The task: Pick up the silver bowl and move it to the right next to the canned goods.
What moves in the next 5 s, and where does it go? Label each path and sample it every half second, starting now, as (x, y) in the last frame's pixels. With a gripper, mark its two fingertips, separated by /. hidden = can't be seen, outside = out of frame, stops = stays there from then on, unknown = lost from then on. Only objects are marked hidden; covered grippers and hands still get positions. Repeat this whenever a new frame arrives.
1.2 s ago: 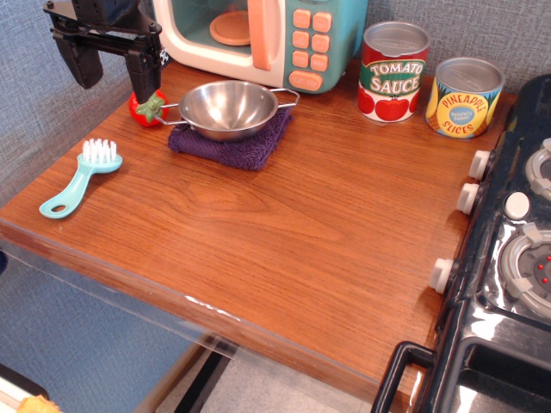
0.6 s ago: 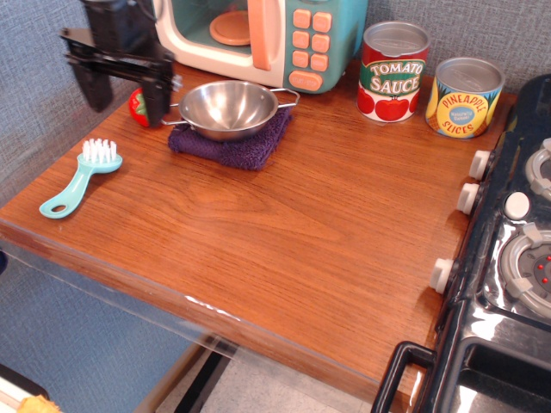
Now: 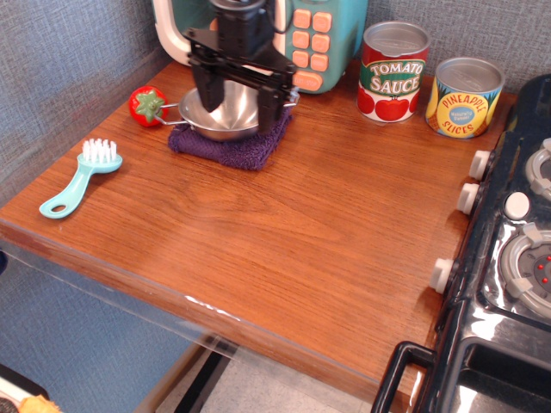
silver two-handled bowl: (229, 110) (229, 110) (229, 110) (225, 110) (223, 110) (213, 113) (254, 121) (310, 131) (338, 141) (349, 148) (352, 156)
black robot gripper: (212, 109)/(267, 131) (233, 111)/(285, 129) (244, 120)/(269, 133) (235, 124)/(268, 138) (233, 126)/(262, 143) (236, 126)/(252, 138) (275, 129)/(287, 138) (323, 134)/(333, 142) (347, 148)/(351, 158) (350, 158)/(350, 176) (338, 142)/(338, 169)

